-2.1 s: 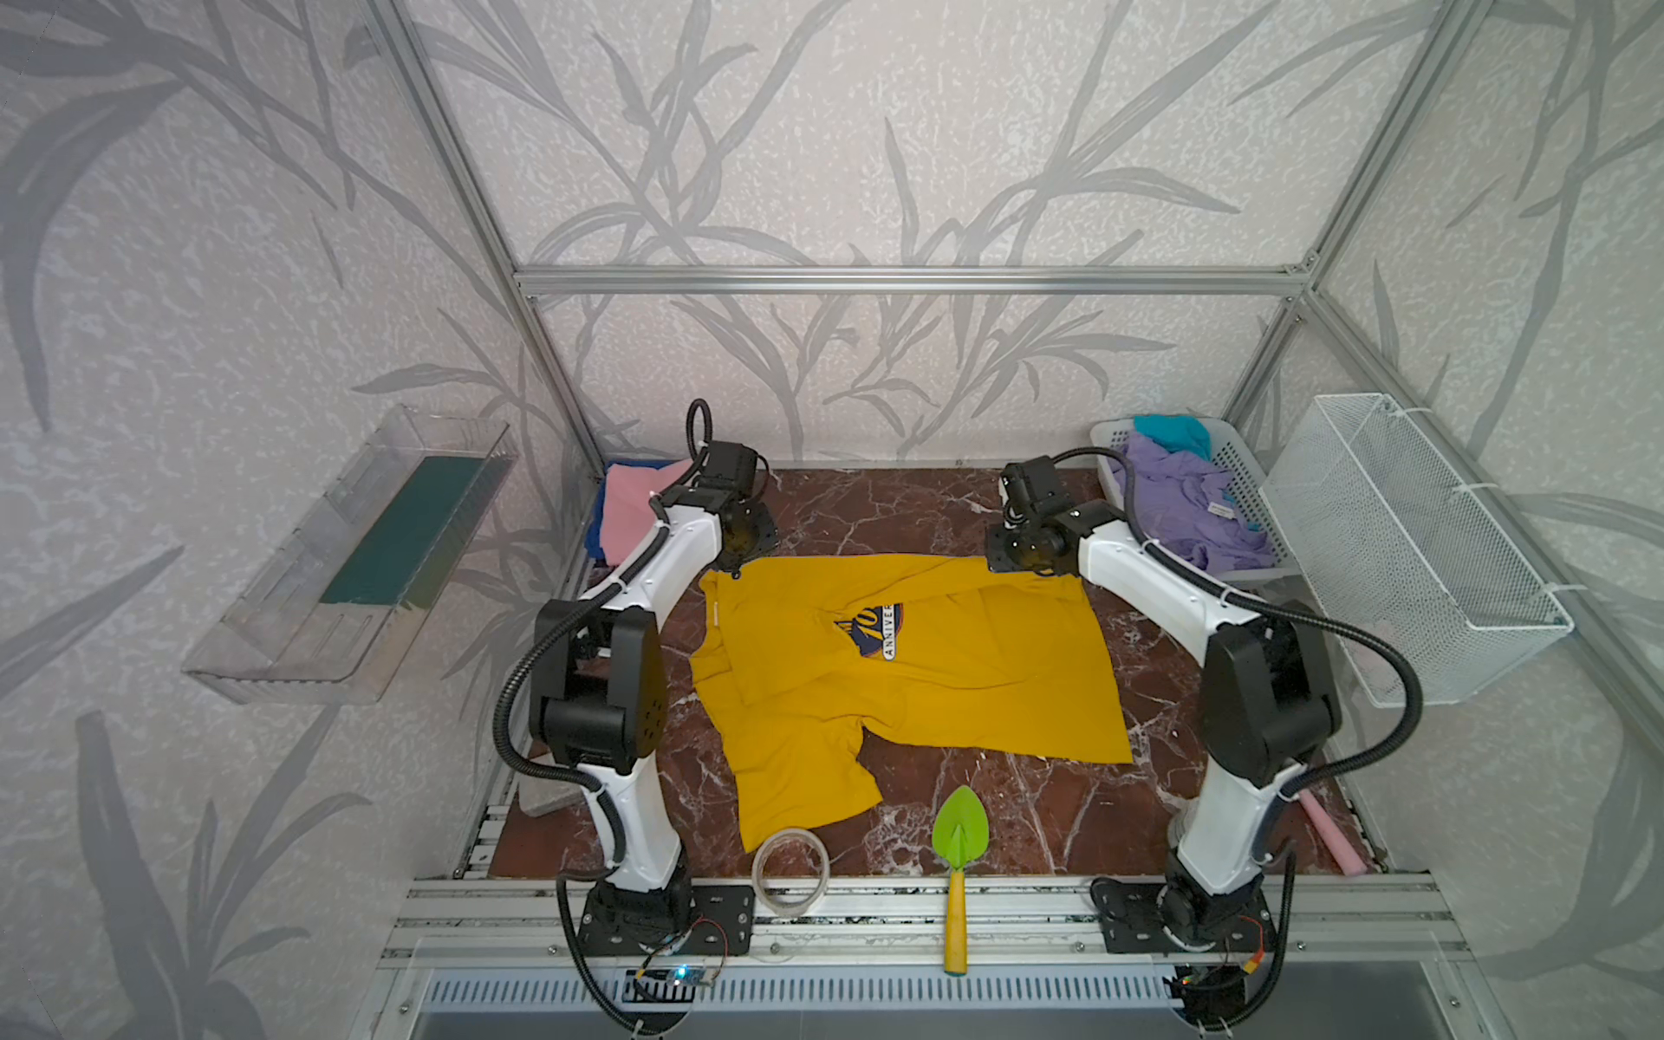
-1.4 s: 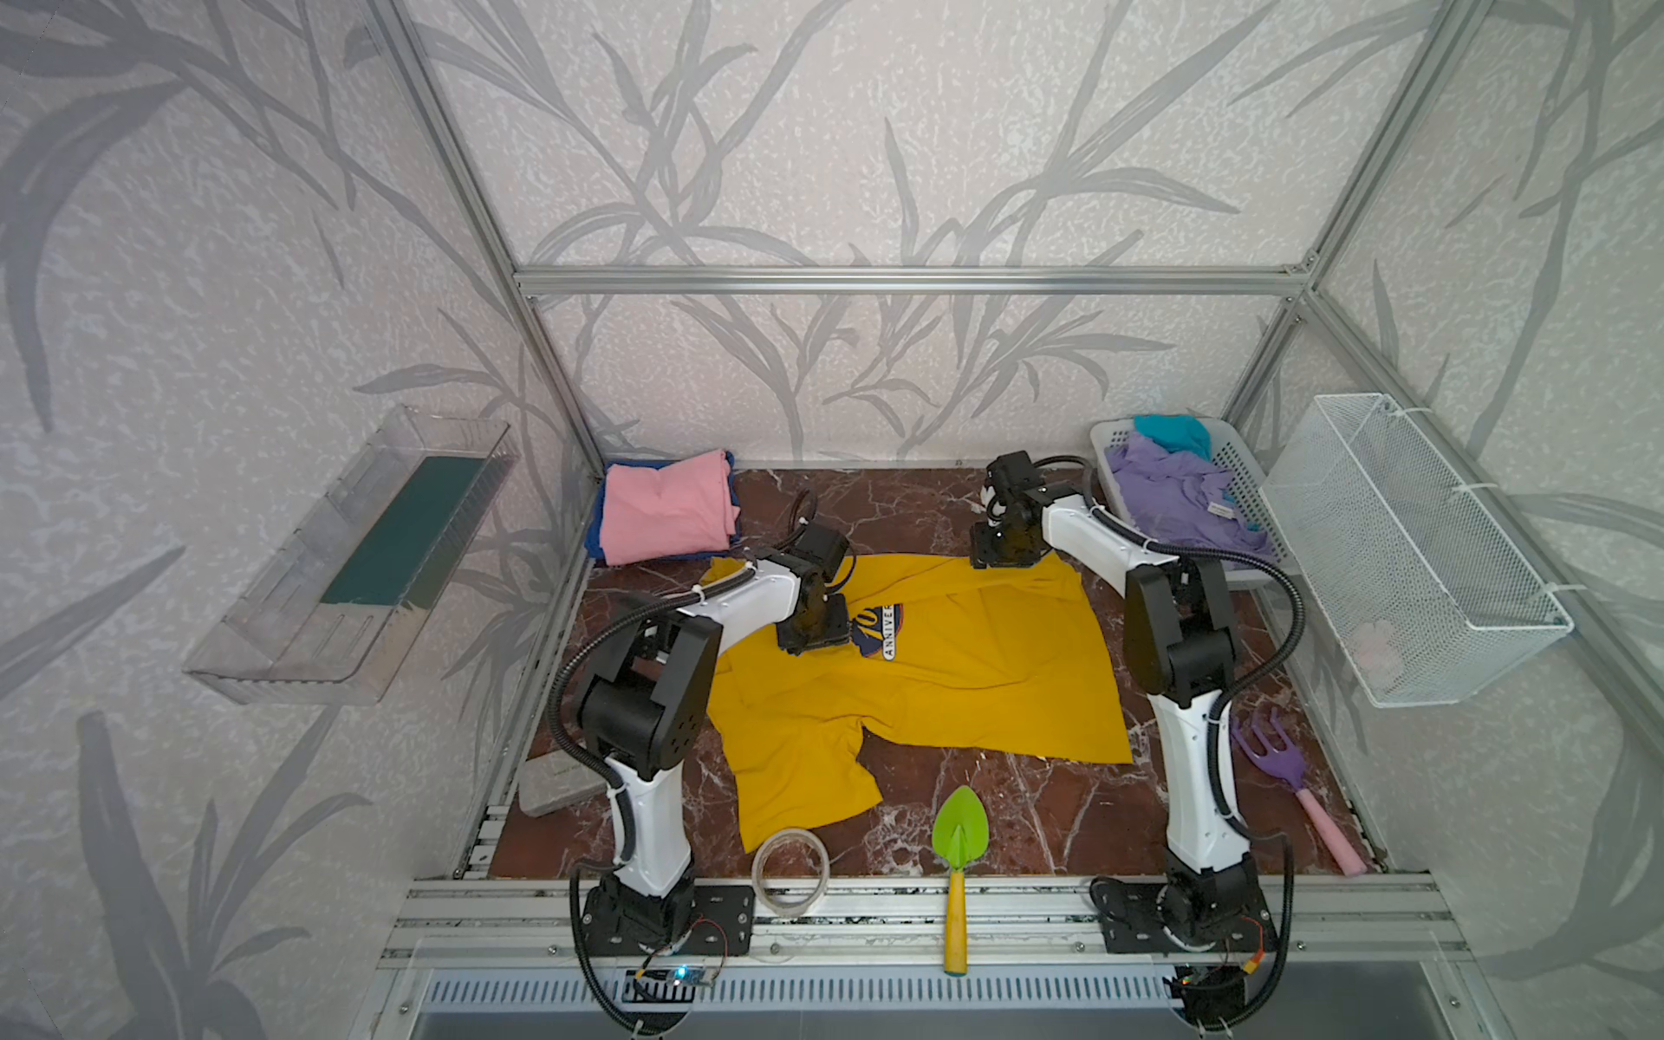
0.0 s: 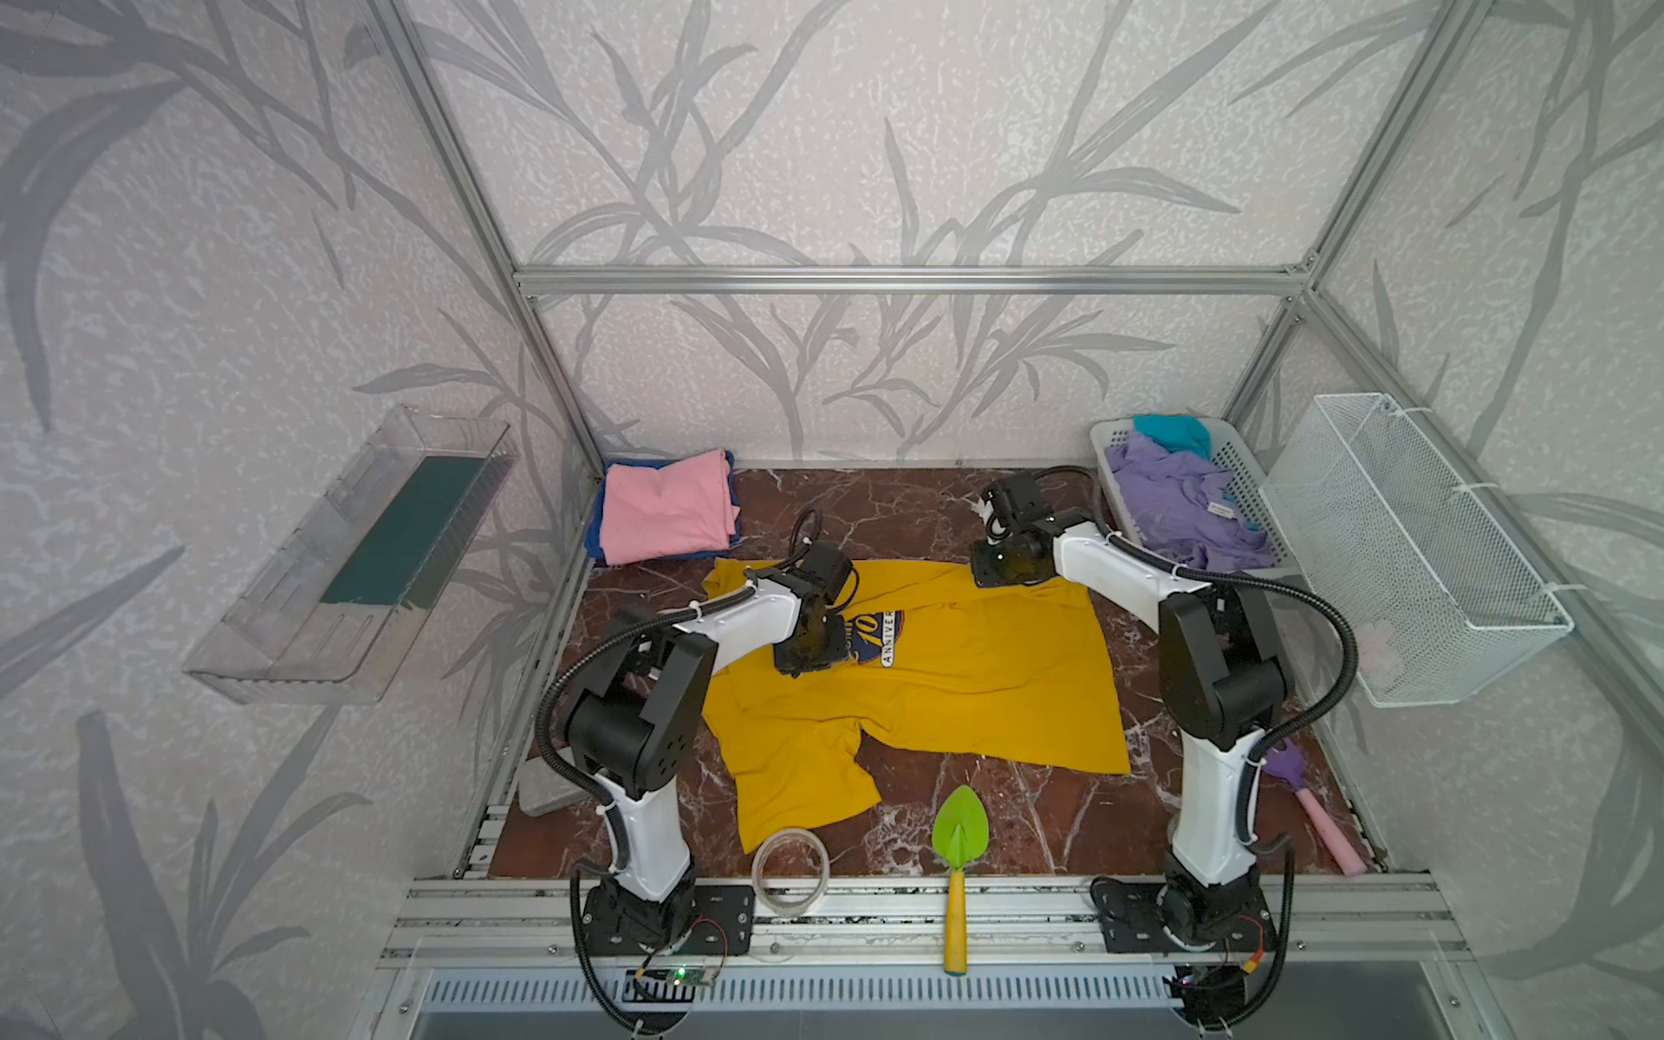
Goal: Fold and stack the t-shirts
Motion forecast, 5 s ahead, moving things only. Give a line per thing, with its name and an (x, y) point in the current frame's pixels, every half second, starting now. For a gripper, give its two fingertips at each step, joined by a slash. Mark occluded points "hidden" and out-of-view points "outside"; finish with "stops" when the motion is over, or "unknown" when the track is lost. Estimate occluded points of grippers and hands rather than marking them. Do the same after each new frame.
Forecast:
left gripper: (790, 673)/(816, 668) (777, 684)/(803, 679) (769, 689)/(795, 684) (768, 692)/(794, 686) (767, 694)/(793, 689) (774, 679)/(799, 674) (783, 659)/(807, 656) (812, 654)/(836, 653) (846, 653)/(869, 653) (856, 650)/(878, 650) (859, 646)/(880, 646)
right gripper: (983, 585)/(1004, 585) (995, 607)/(1015, 607) (1050, 563)/(1066, 566) (1061, 597)/(1078, 599) (1072, 630)/(1090, 633) (1034, 625)/(1053, 627) (985, 609)/(1005, 612) stops

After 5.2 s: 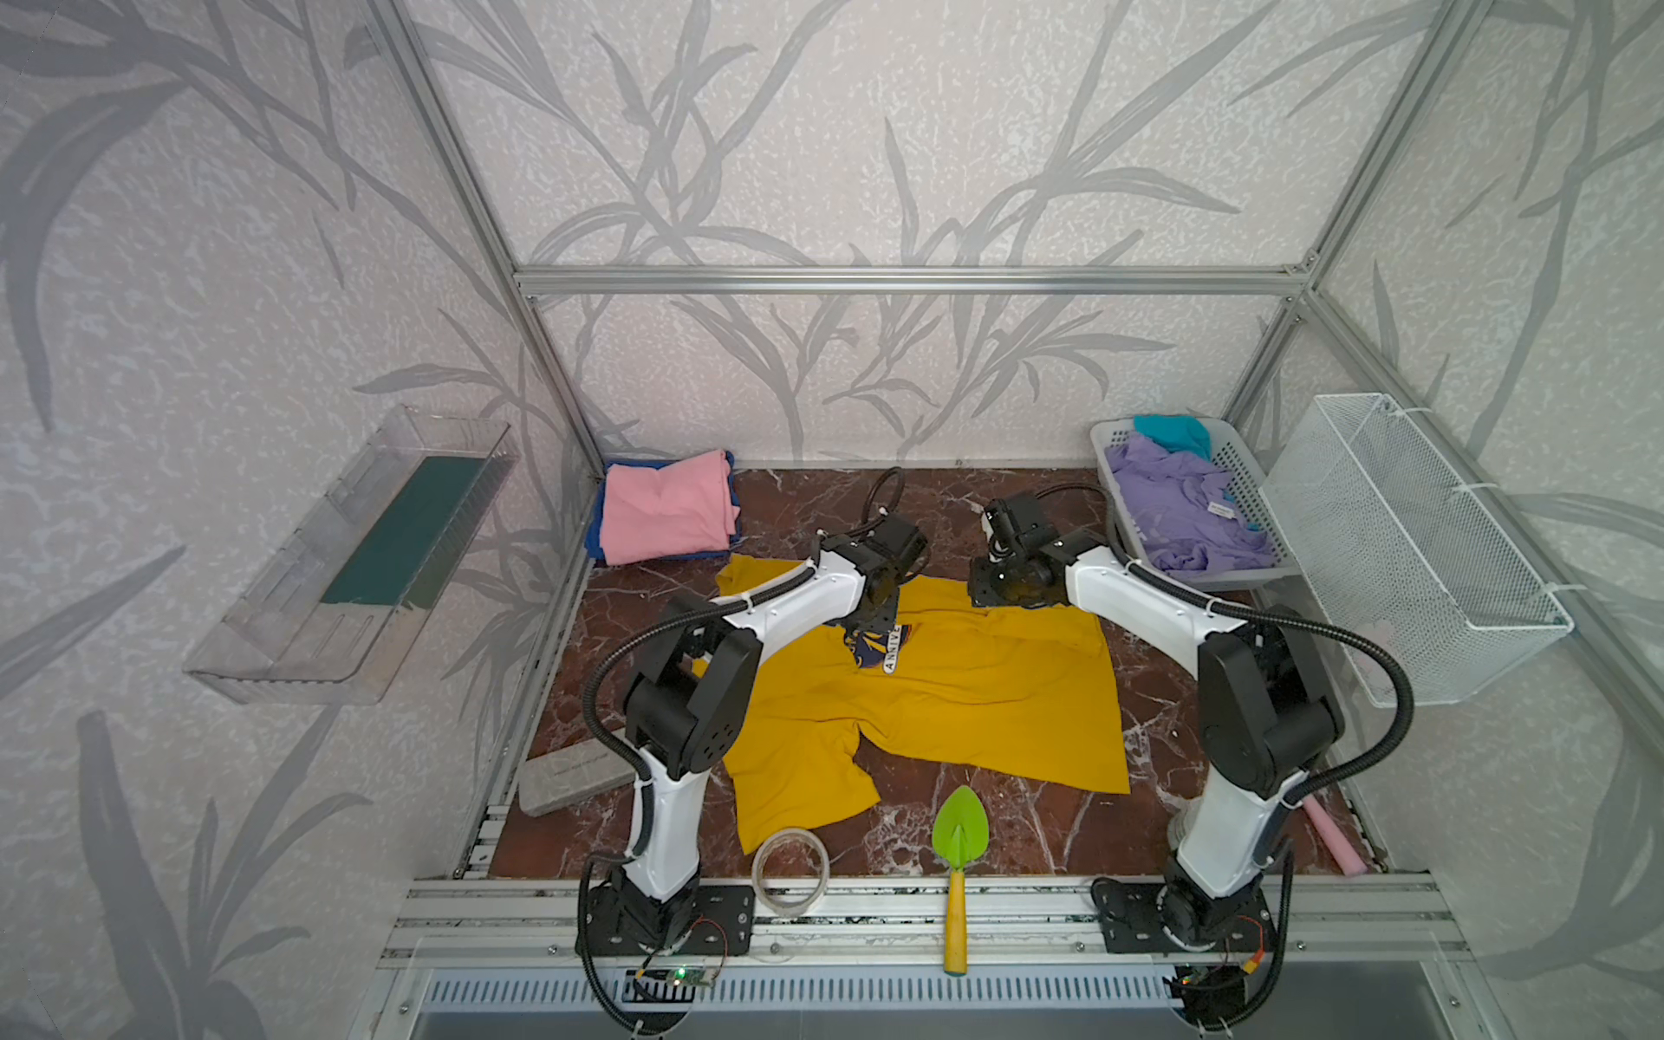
left gripper: (861, 645)/(881, 645) (865, 650)/(885, 650) (868, 655)/(889, 655) (857, 661)/(878, 661) (840, 663)/(863, 663) (807, 665)/(831, 665) (795, 664)/(818, 664) (796, 657)/(818, 657) (798, 643)/(819, 642) (798, 619)/(819, 616) (790, 647)/(811, 645)
right gripper: (980, 603)/(1001, 606) (988, 616)/(1009, 619) (996, 629)/(1017, 632) (1007, 641)/(1027, 644) (988, 637)/(1009, 642) (994, 665)/(1013, 673) (1042, 623)/(1054, 631) (1049, 587)/(1059, 594) (1049, 567)/(1059, 573) (1058, 562)/(1069, 569) (1071, 653)/(1084, 660)

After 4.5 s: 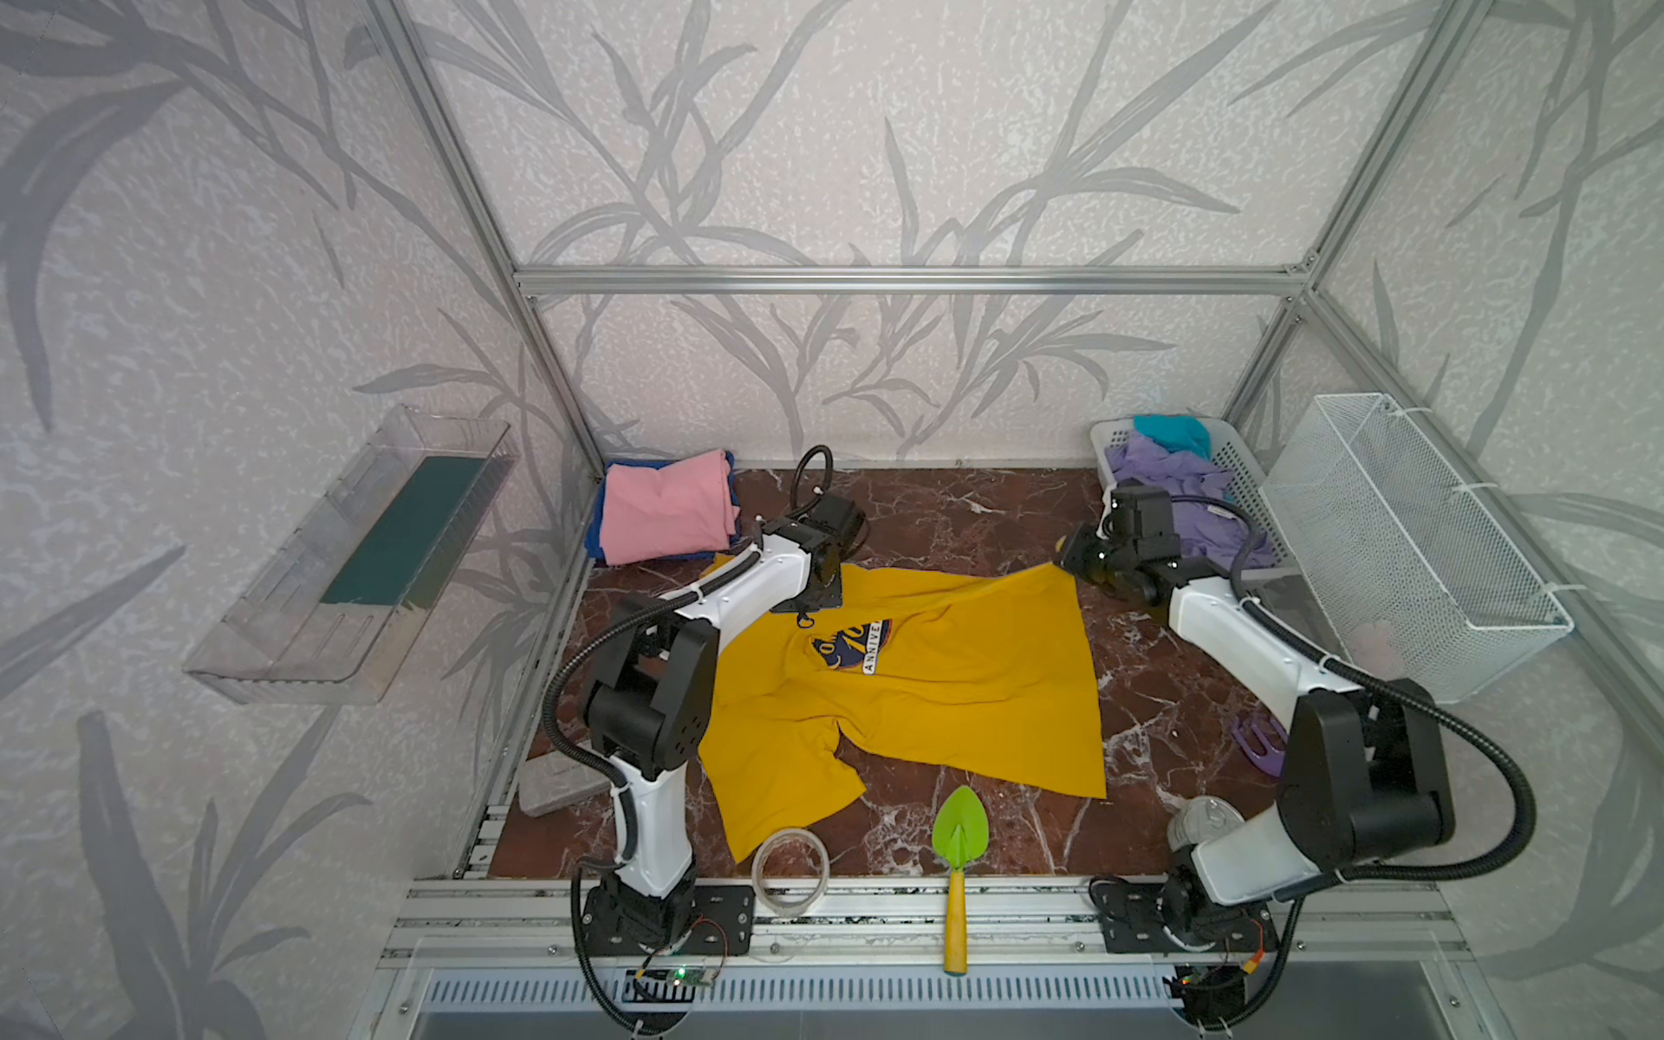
left gripper: (798, 619)/(819, 616) (790, 647)/(811, 645) (781, 645)/(801, 643) (765, 627)/(786, 624) (740, 630)/(761, 627) (752, 671)/(775, 667) (733, 784)/(756, 784) (732, 765)/(754, 764) (731, 746)/(752, 744) (728, 781)/(749, 780) (736, 795)/(752, 795)
right gripper: (1058, 562)/(1069, 569) (1071, 653)/(1084, 660) (1084, 656)/(1097, 667) (1062, 644)/(1078, 655) (1070, 624)/(1086, 634) (1081, 656)/(1096, 664) (1097, 738)/(1112, 746) (1096, 710)/(1109, 718) (1095, 682)/(1106, 690) (1100, 669)/(1110, 677) (1108, 668)/(1118, 676)

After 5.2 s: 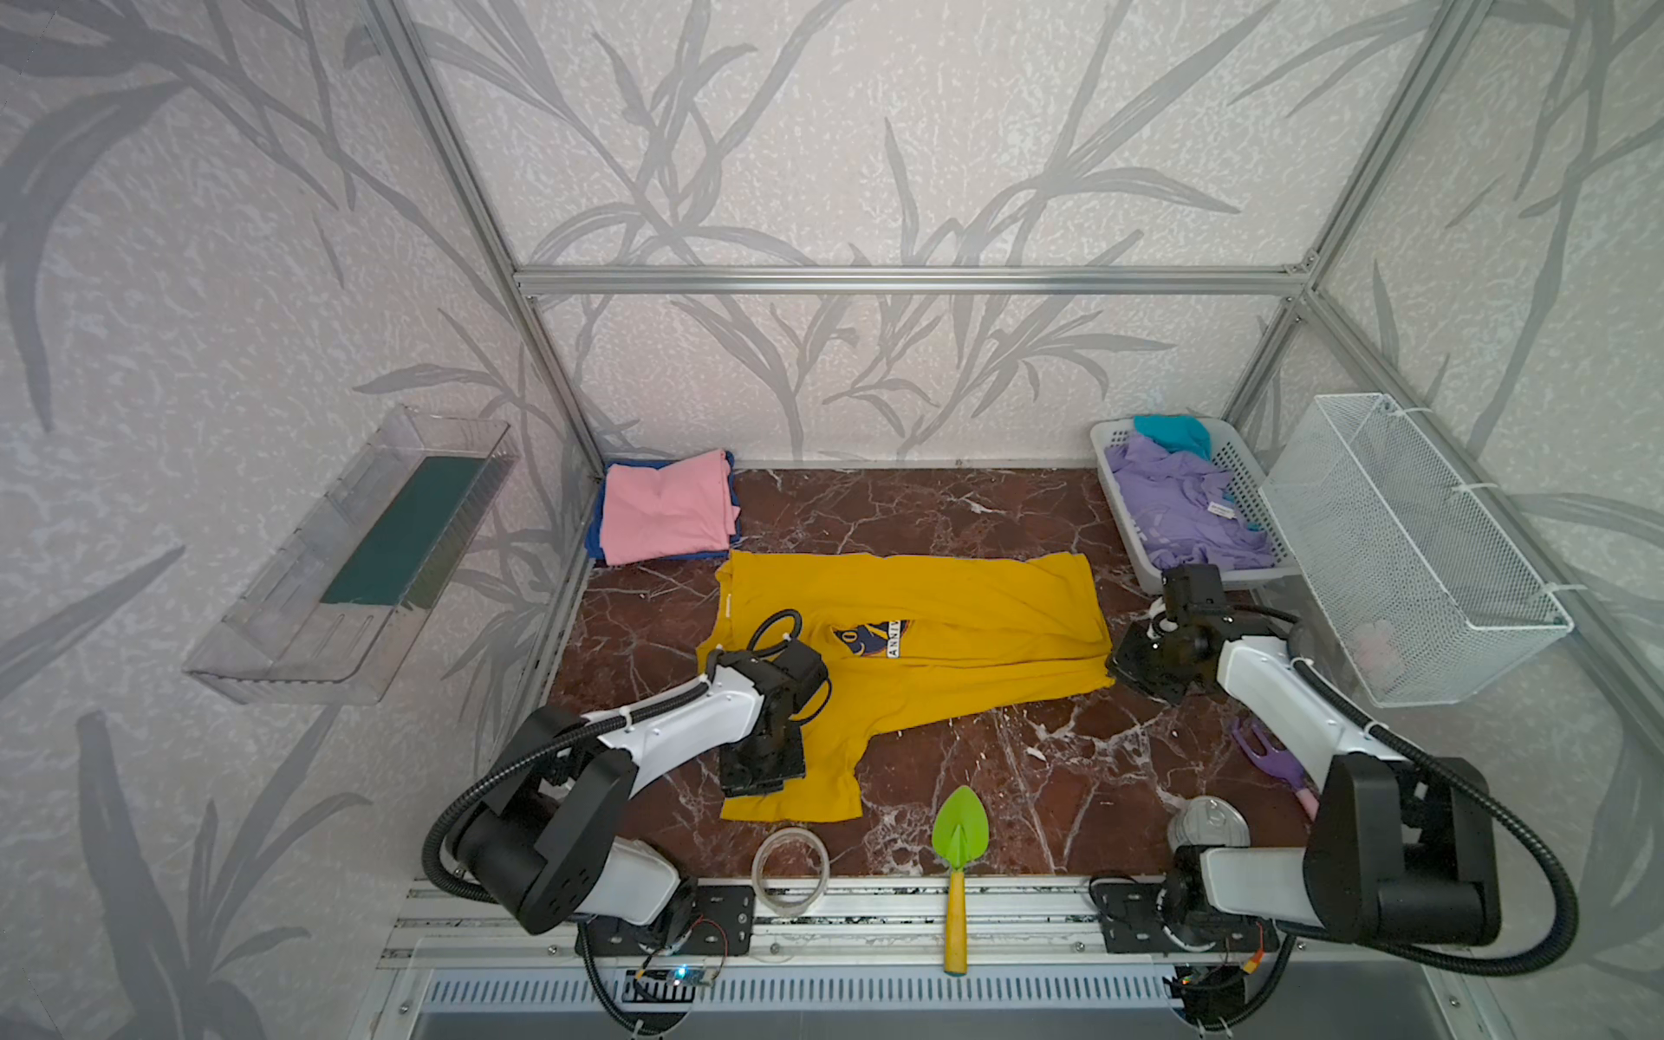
yellow t-shirt: (879, 653) (892, 634) (900, 621) stops
left gripper: (741, 793)/(754, 793) (738, 702)/(749, 702) (743, 633)/(753, 633) (747, 585)/(760, 583) (737, 596)/(755, 593) (719, 664)/(738, 659) (717, 678)/(733, 674) (715, 681)/(728, 679) stops
right gripper: (1110, 668)/(1121, 676) (1110, 653)/(1121, 660) (1099, 637)/(1110, 645) (1084, 618)/(1097, 627) (1055, 606)/(1072, 615) (946, 633)/(964, 637) (850, 654)/(868, 656) (827, 642)/(845, 647) (861, 639)/(879, 642) (808, 647)/(826, 652) (797, 652)/(815, 657)

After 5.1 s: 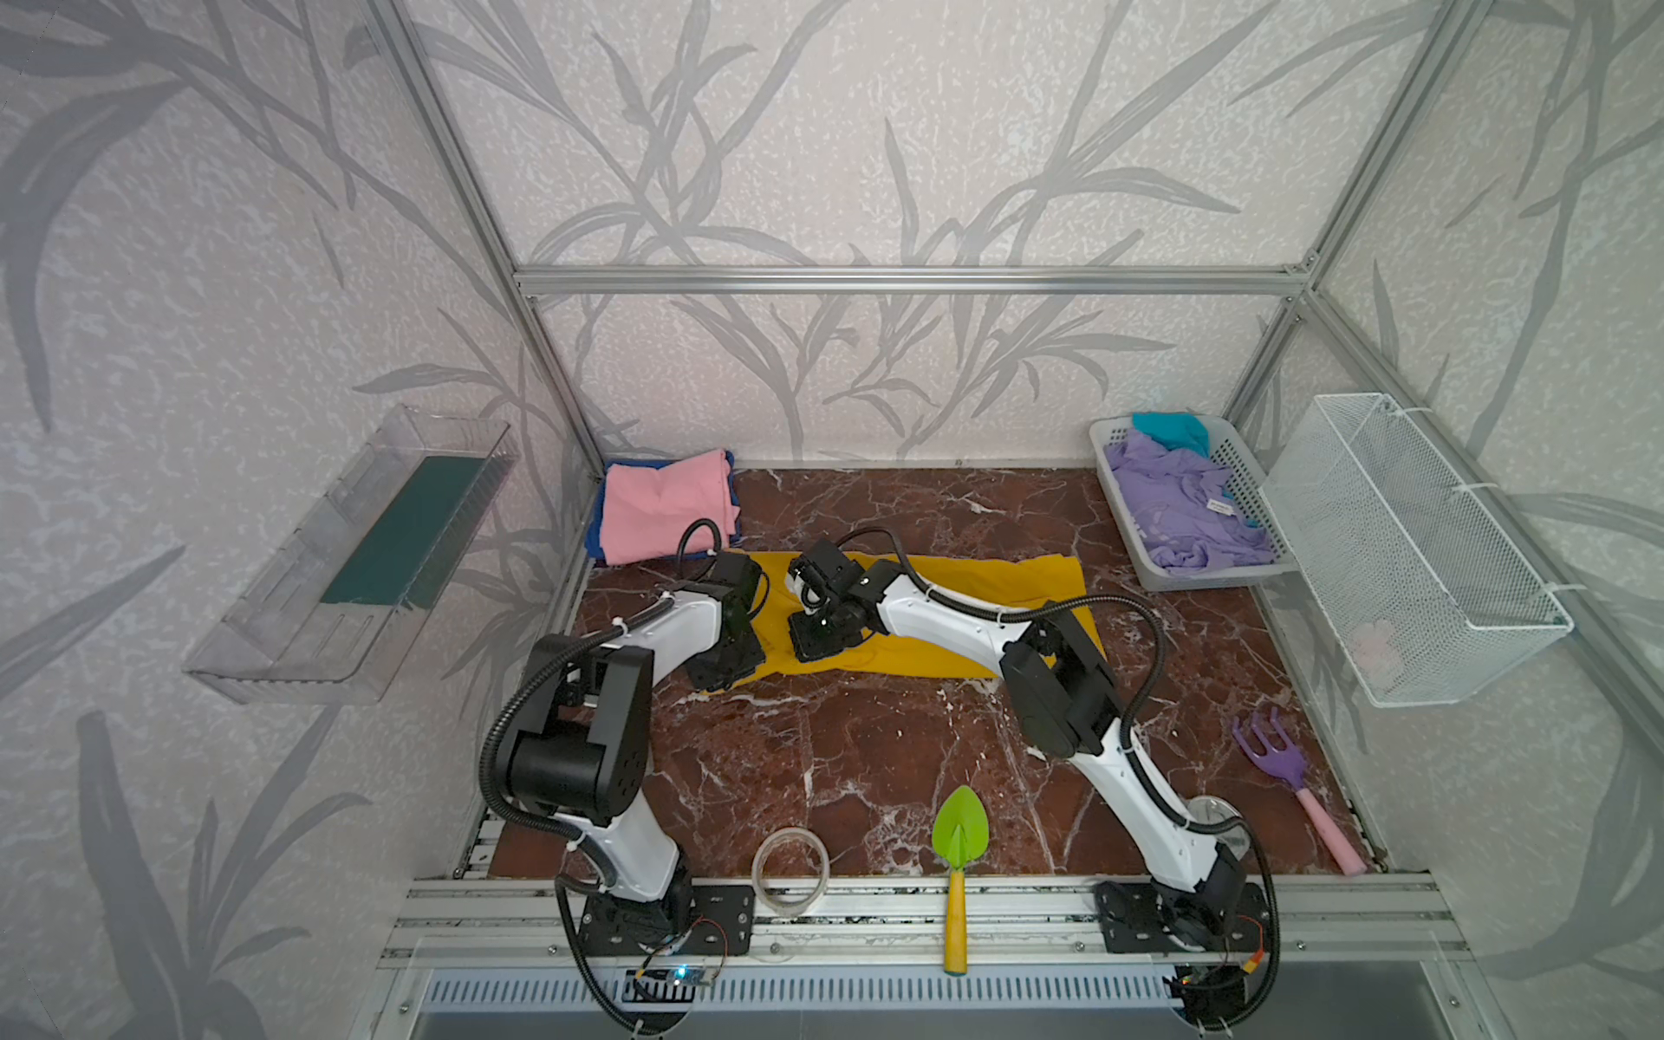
yellow t-shirt: (900, 616) (898, 614) (897, 614) (895, 614) (894, 615) (897, 624) (900, 637) (905, 637) (890, 637) (876, 650) (879, 655)
left gripper: (712, 689)/(725, 686) (712, 689)/(725, 686) (712, 689)/(725, 686) (734, 647)/(750, 643) (763, 594)/(781, 589) (798, 512)/(816, 510) (767, 559)/(785, 554) (783, 608)/(801, 603) (831, 551)/(847, 546) (806, 515)/(824, 510) (822, 567)/(837, 559)
right gripper: (798, 653)/(816, 658) (816, 589)/(834, 594) (855, 547)/(874, 552) (938, 585)/(958, 587) (996, 647)/(1017, 647) (1014, 694)/(1035, 694) (988, 671)/(1009, 671) (991, 679)/(1011, 679) (909, 714)/(928, 716) (887, 715)/(905, 720) (926, 530)/(939, 536)

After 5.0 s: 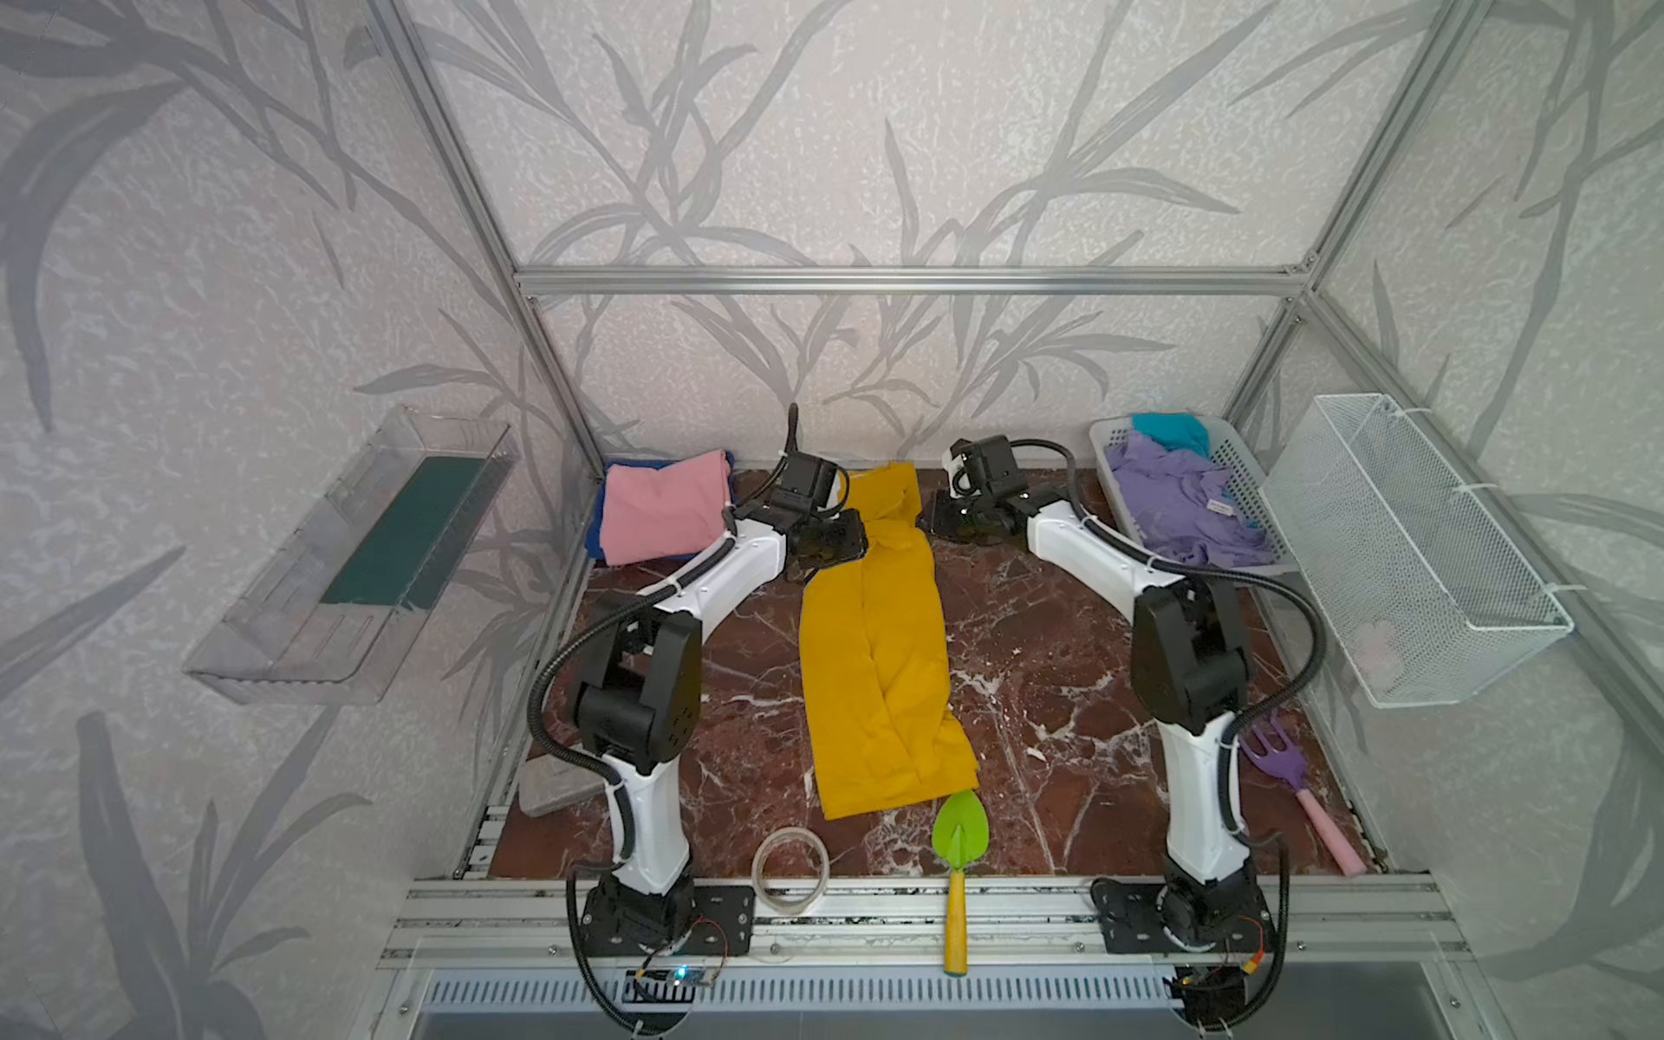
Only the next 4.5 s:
yellow t-shirt: (879, 655) (874, 644) (874, 642) (874, 642) (874, 644) (874, 645) (874, 645) (872, 637) (870, 607) (863, 577)
left gripper: (822, 567)/(837, 559) (802, 630)/(820, 624) (798, 642)/(816, 637) (796, 644)/(814, 639) (770, 666)/(793, 659) (775, 740)/(801, 735) (806, 813)/(823, 810) (820, 793)/(832, 790) (823, 724)/(833, 721) (803, 627)/(814, 621)
right gripper: (926, 530)/(939, 536) (904, 535)/(919, 540) (906, 546)/(921, 551) (920, 544)/(936, 550) (951, 587)/(970, 592) (960, 699)/(979, 703) (959, 783)/(973, 783) (950, 776)/(961, 777) (937, 718)/(948, 721) (931, 603)/(941, 606)

